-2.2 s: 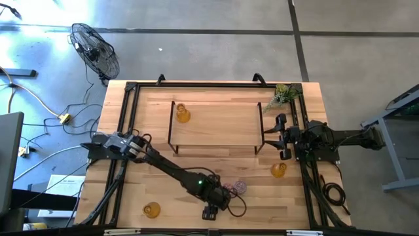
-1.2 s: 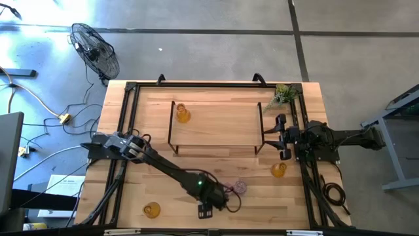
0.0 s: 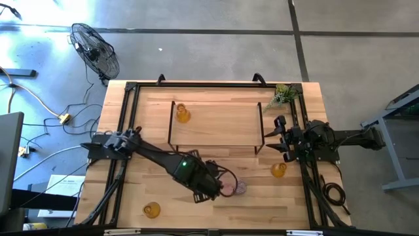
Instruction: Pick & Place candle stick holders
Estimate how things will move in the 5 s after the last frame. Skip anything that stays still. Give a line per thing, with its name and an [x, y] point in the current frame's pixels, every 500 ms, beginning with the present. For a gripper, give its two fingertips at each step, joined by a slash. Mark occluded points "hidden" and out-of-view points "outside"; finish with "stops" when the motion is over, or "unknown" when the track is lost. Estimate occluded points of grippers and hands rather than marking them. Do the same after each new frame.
light blue candle jar: hidden hidden [205, 126] [201, 121] [195, 126] [184, 130] stops
robot's left gripper: [200, 167]/[204, 181] [204, 146]/[207, 160] [203, 119]/[206, 132] [201, 118]/[203, 131] [194, 123]/[197, 135] [181, 127]/[184, 140] [185, 130]/[188, 142] [185, 129]/[188, 141] [185, 126]/[188, 140] [185, 124]/[188, 138] [187, 123]/[190, 138]

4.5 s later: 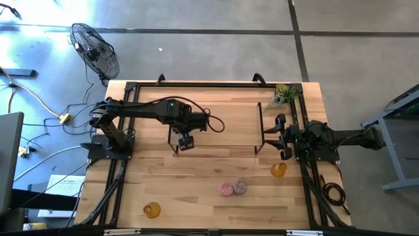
robot's left gripper: [185, 124]/[188, 138] [187, 123]/[190, 138] [193, 121]/[198, 136] [201, 135]/[203, 152] [206, 149]/[207, 167] [200, 154]/[203, 171] [207, 150]/[210, 167] [213, 151]/[214, 168] [217, 147]/[218, 164] stops
robot's right gripper: [263, 140]/[262, 133] [263, 141]/[262, 133] [265, 141]/[263, 134] [275, 143]/[273, 135] [287, 152]/[284, 146] [273, 134]/[273, 128] [285, 132]/[287, 127] [285, 131]/[286, 126] [284, 143]/[284, 137] [282, 142]/[281, 136] [284, 148]/[283, 143]

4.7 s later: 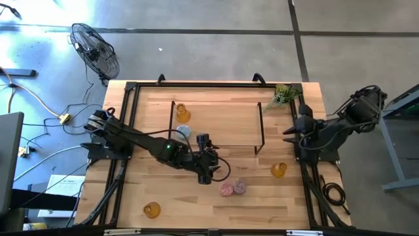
robot's right gripper: [283, 142]/[283, 136] [283, 148]/[282, 142] [285, 154]/[283, 148] [283, 155]/[281, 149] [283, 152]/[281, 139] [283, 154]/[280, 140] [280, 152]/[277, 138] [283, 139]/[287, 129] [279, 148]/[286, 139] [286, 160]/[295, 152] [283, 166]/[291, 158]

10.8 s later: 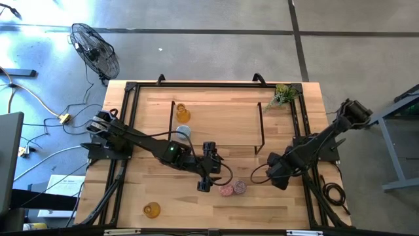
robot's left gripper: [224, 160]/[222, 177] [224, 160]/[222, 177] [224, 160]/[222, 177] [223, 160]/[221, 177] [223, 160]/[221, 177] [224, 160]/[222, 177] [241, 171]/[237, 189] [251, 168]/[247, 185] [259, 169]/[252, 184] [259, 166]/[254, 182] [264, 172]/[259, 187]
robot's right gripper: [281, 174]/[284, 168] [279, 172]/[282, 165] [274, 169]/[277, 163] [272, 170]/[275, 164] [272, 176]/[275, 170] [268, 177]/[270, 170] [267, 175]/[269, 168] stops

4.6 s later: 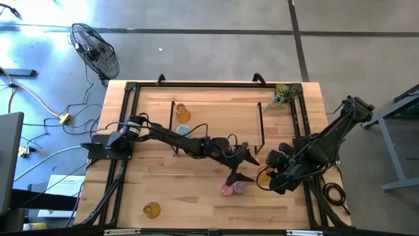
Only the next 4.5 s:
robot's left gripper: [260, 167]/[255, 182] [265, 173]/[260, 187] [267, 170]/[263, 186] [267, 162]/[266, 178] [267, 168]/[265, 184] [271, 172]/[269, 187] [275, 173]/[272, 189] [274, 175]/[272, 186] stops

